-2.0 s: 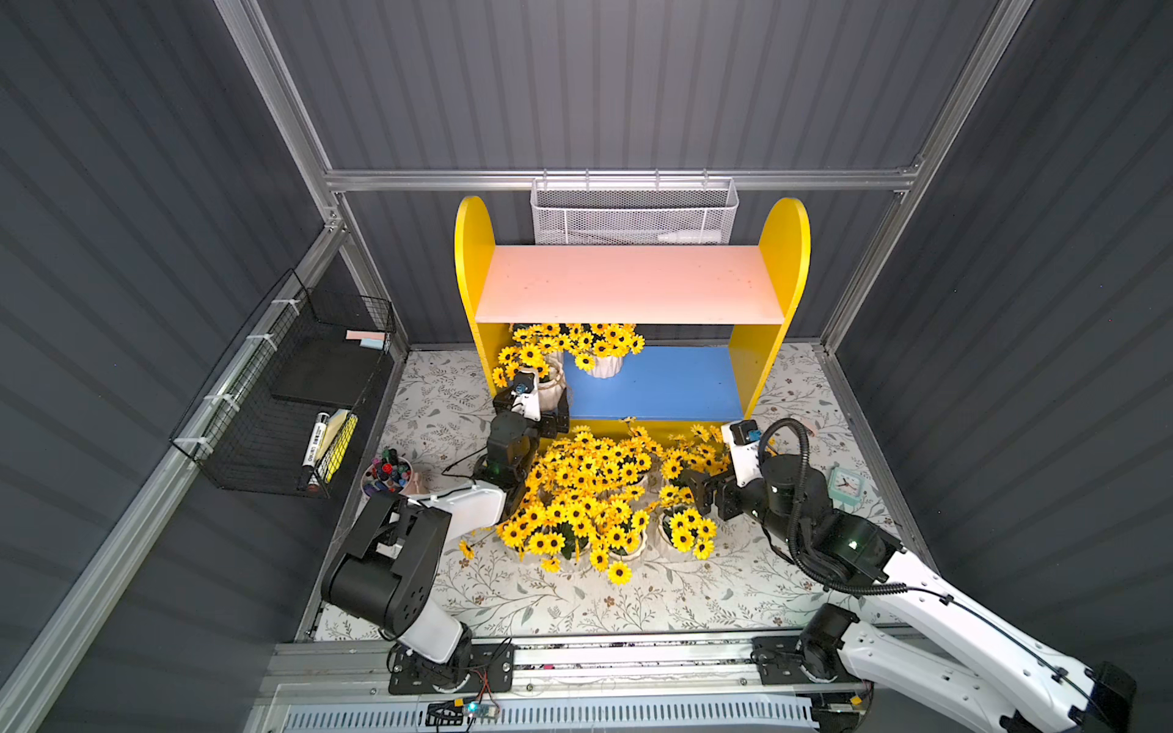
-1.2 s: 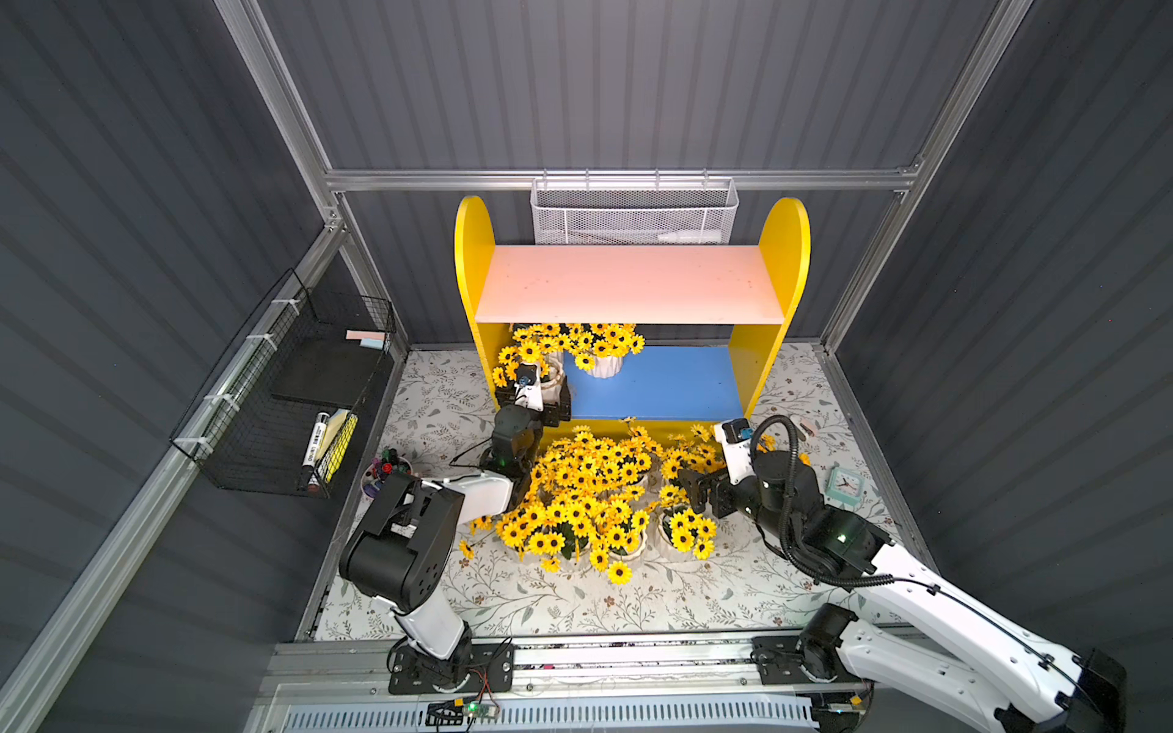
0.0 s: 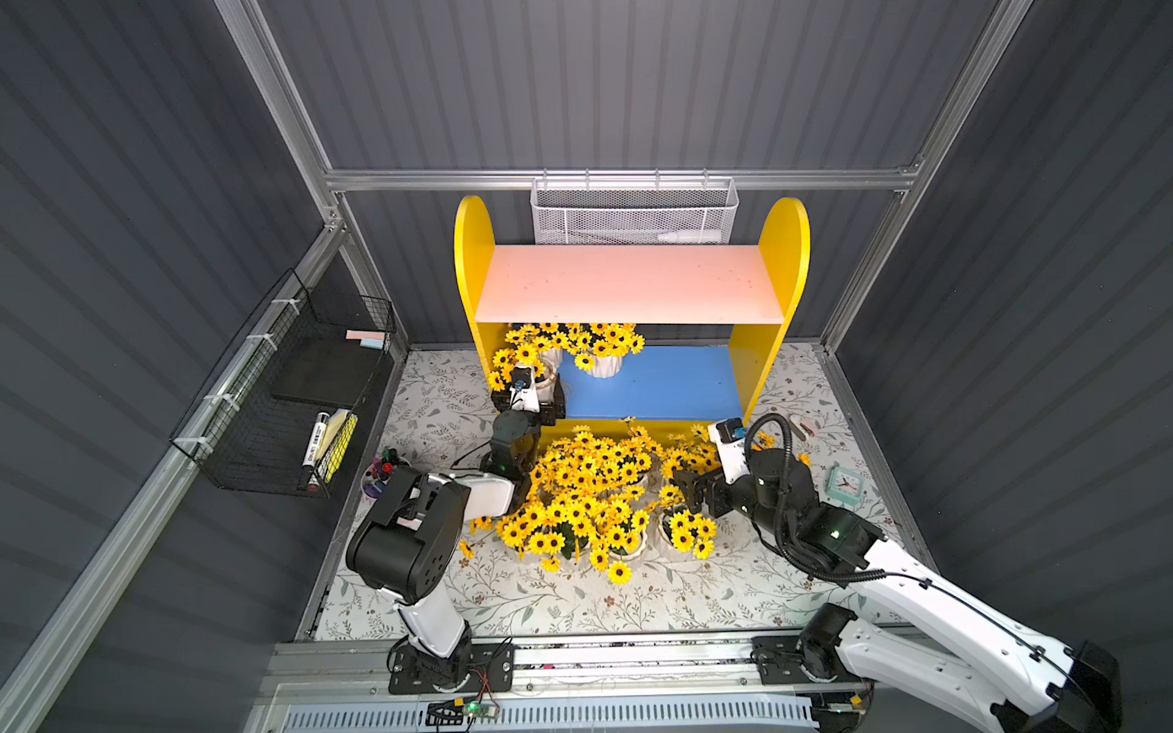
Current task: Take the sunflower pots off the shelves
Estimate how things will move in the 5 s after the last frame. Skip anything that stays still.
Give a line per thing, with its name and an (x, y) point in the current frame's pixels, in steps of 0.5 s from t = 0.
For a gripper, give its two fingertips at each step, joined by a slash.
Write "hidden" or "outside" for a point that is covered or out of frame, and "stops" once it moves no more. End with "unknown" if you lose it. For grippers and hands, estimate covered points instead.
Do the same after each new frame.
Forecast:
sunflower pot: (526, 372) (524, 377) (530, 379) (537, 379) (541, 377) (542, 375) (541, 372) (539, 370) (541, 370) (533, 374) (568, 394)
robot's left gripper: (514, 375)/(555, 375) (516, 379)/(558, 382) (527, 382)/(568, 390) (533, 380)/(572, 388) (534, 380)/(576, 389) (533, 376)/(575, 385) (528, 371)/(571, 377) (531, 367)/(573, 373) (533, 366)/(573, 372) (527, 372)/(569, 380) (546, 376)/(588, 389)
robot's right gripper: (675, 470)/(715, 452) (677, 467)/(718, 449) (682, 462)/(724, 447) (685, 460)/(728, 446) (685, 461)/(728, 446) (683, 463)/(724, 448) (680, 465)/(721, 450) (680, 465)/(721, 450) (681, 464)/(722, 449) (688, 458)/(730, 445) (708, 446)/(752, 442)

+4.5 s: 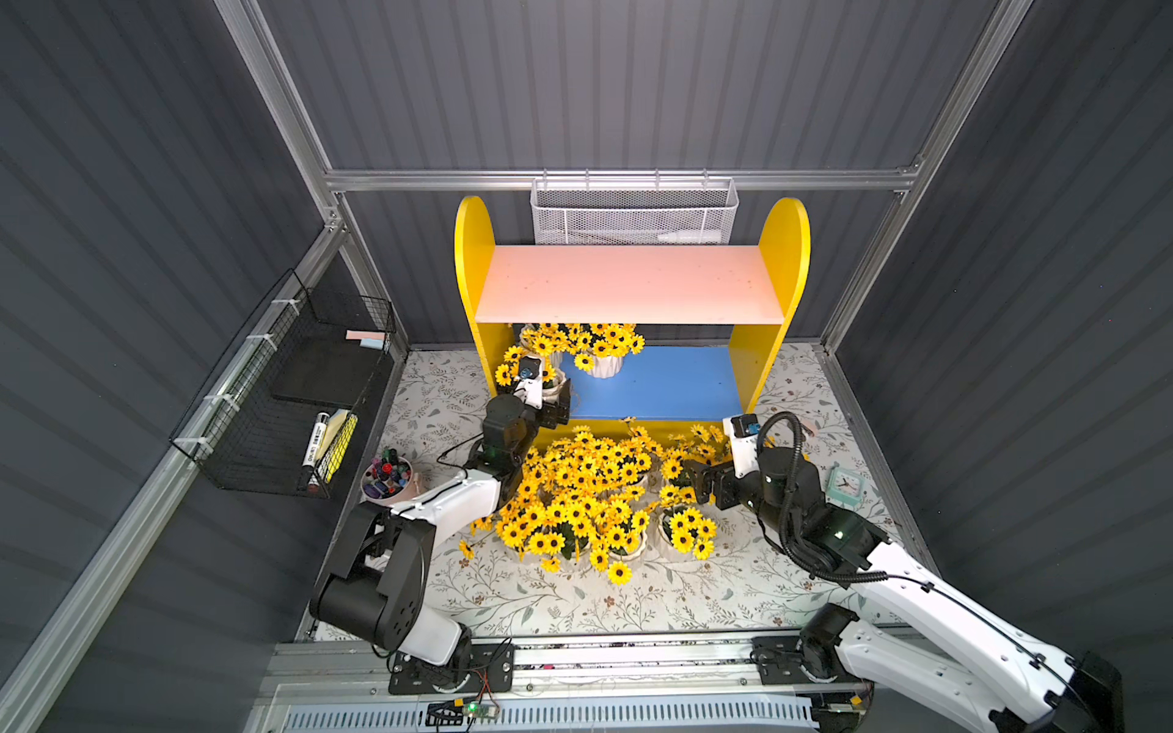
sunflower pot: (533, 374) (568, 394) (602, 413) (658, 455) (762, 547) (767, 548) (753, 529) (742, 519) stops
robot's left gripper: (527, 372)/(569, 380) (546, 376)/(588, 389) (575, 393)/(616, 414) (653, 441)/(689, 480) (762, 544)/(789, 597) (755, 529)/(789, 570) (731, 508)/(773, 535) (728, 505)/(773, 534) (738, 497)/(789, 534) (643, 406)/(695, 435) (555, 379)/(602, 389)
robot's right gripper: (688, 458)/(730, 445) (709, 446)/(752, 442) (727, 440)/(770, 443) (776, 425)/(818, 442) (842, 415)/(865, 449) (834, 406)/(853, 437) (827, 405)/(843, 434) (825, 404)/(841, 433) (808, 405)/(824, 432) (751, 425)/(775, 441) (734, 434)/(761, 444)

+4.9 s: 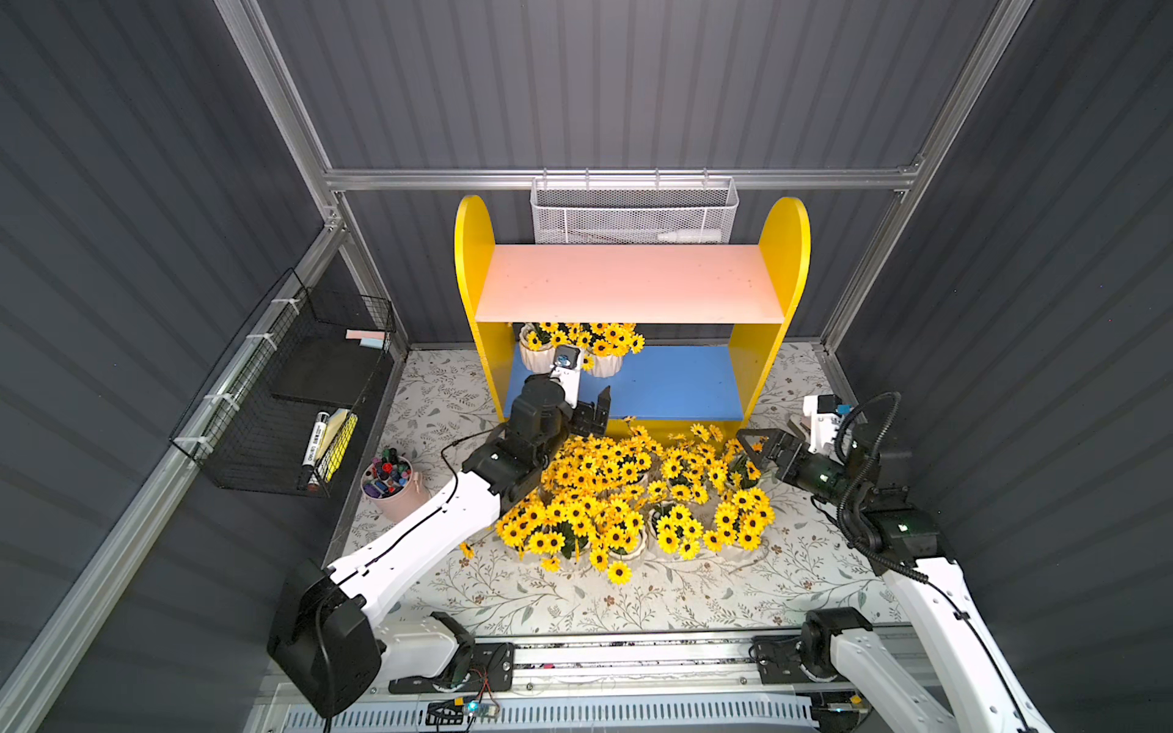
robot's left gripper: (560, 378)/(608, 390) (537, 384)/(586, 390) (569, 384)/(613, 395) (580, 375)/(620, 385) (584, 353)/(624, 362) (585, 344)/(625, 353) (584, 341)/(624, 351) (584, 338)/(624, 347) (586, 331)/(625, 340) stops
robot's right gripper: (738, 431)/(765, 444) (693, 460)/(725, 455) (696, 442)/(734, 438) (704, 435)/(744, 431) (705, 432)/(745, 429) (702, 430)/(740, 427) (681, 426)/(716, 421) stops

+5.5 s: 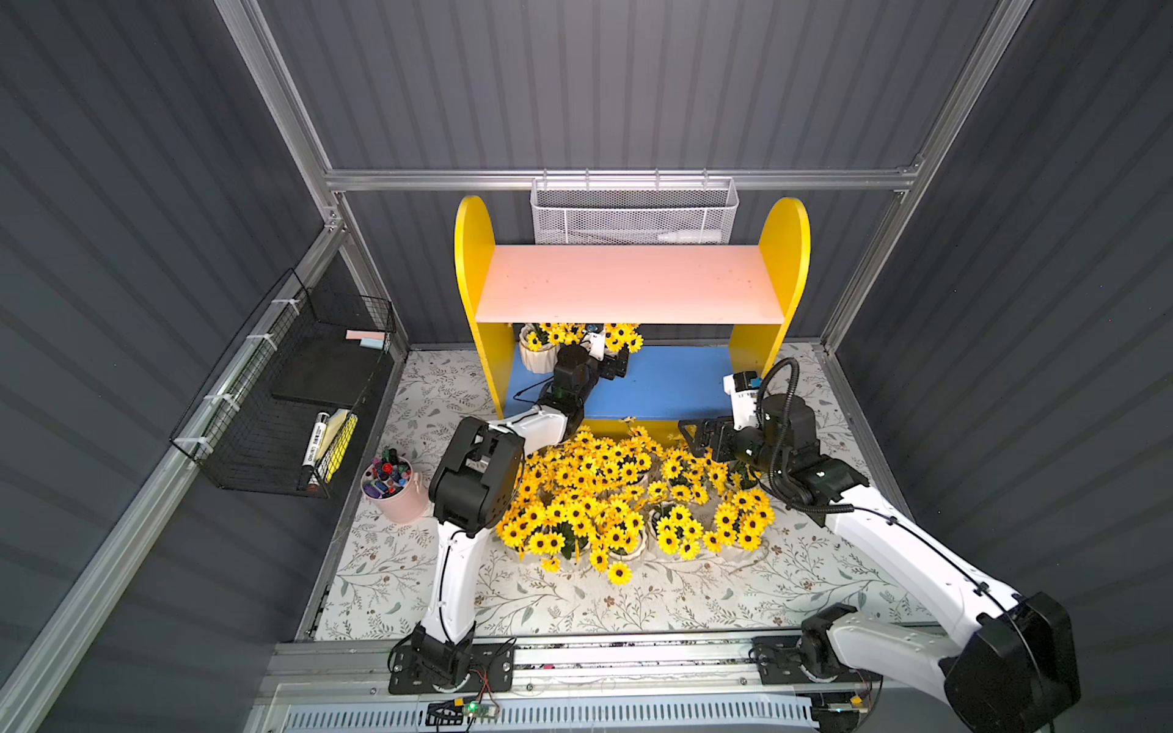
bushy sunflower pot: (603, 345) (601, 346) (603, 356) (620, 368) (622, 373) (636, 384) (717, 457) (754, 546) (742, 590) (739, 585) (740, 577)
robot's left gripper: (589, 327)/(626, 337) (588, 329)/(625, 340) (590, 346)/(625, 360) (612, 362)/(647, 381) (612, 357)/(648, 379) (630, 371)/(668, 401) (710, 431)/(741, 477) (736, 509)/(762, 569) (721, 551)/(748, 605) (720, 552)/(751, 601) (713, 552)/(745, 595)
robot's right gripper: (680, 422)/(716, 417) (681, 422)/(718, 418) (695, 417)/(734, 415) (706, 419)/(745, 418) (710, 420)/(750, 420) (743, 405)/(784, 414) (821, 384)/(856, 411) (828, 387)/(860, 416) (821, 391)/(851, 418) (818, 388)/(848, 413) (814, 389)/(843, 412)

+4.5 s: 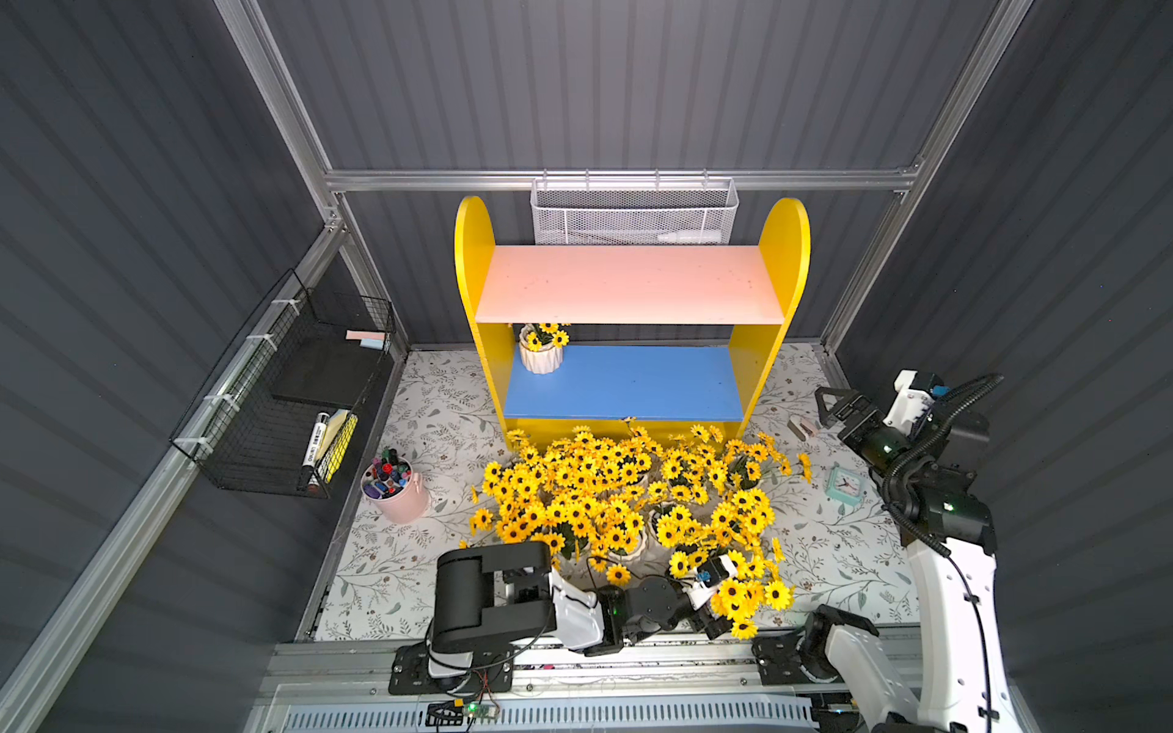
robot's left gripper: (720, 552)/(751, 601) (713, 552)/(745, 595) (720, 534)/(755, 572) (713, 536)/(748, 578) (690, 544)/(725, 590) (660, 509)/(702, 561) (542, 395)/(595, 413) (520, 381)/(566, 382) (515, 371)/(560, 368) (520, 357)/(565, 356) (520, 352)/(564, 350)
robot's right gripper: (818, 388)/(848, 413) (814, 389)/(843, 412) (813, 388)/(841, 410) (811, 393)/(839, 414) (809, 393)/(836, 414) (744, 408)/(771, 419) (690, 427)/(720, 427) (657, 416)/(690, 413) stops

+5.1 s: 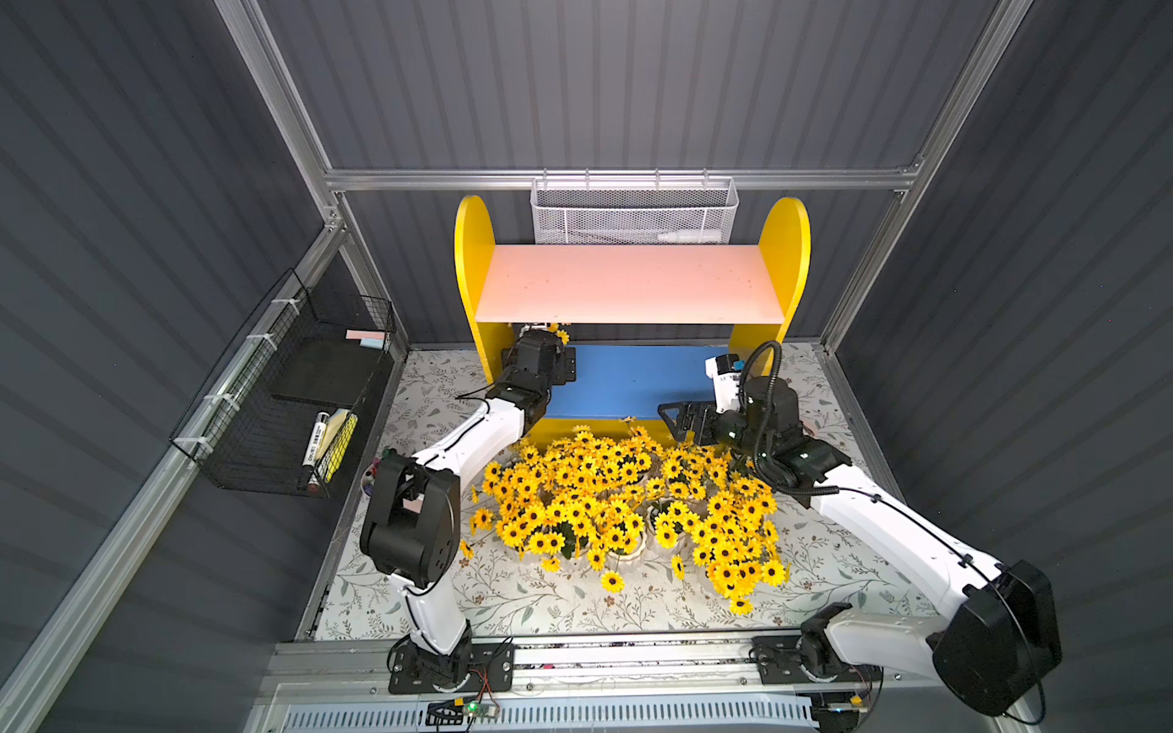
white ribbed sunflower pot: (543, 346) (543, 346) (543, 346) (546, 343) (547, 343) (548, 343) (546, 343) (548, 346) (559, 358) (582, 372) (596, 381)
robot's left gripper: (522, 354)/(565, 352) (519, 344)/(562, 340) (521, 343)/(563, 339) (522, 336)/(563, 332) (523, 332)/(564, 329) (524, 331)/(565, 328) (527, 329)/(562, 328) (528, 333)/(563, 333) (538, 345)/(573, 348) (569, 362)/(601, 375) (591, 372)/(622, 389)

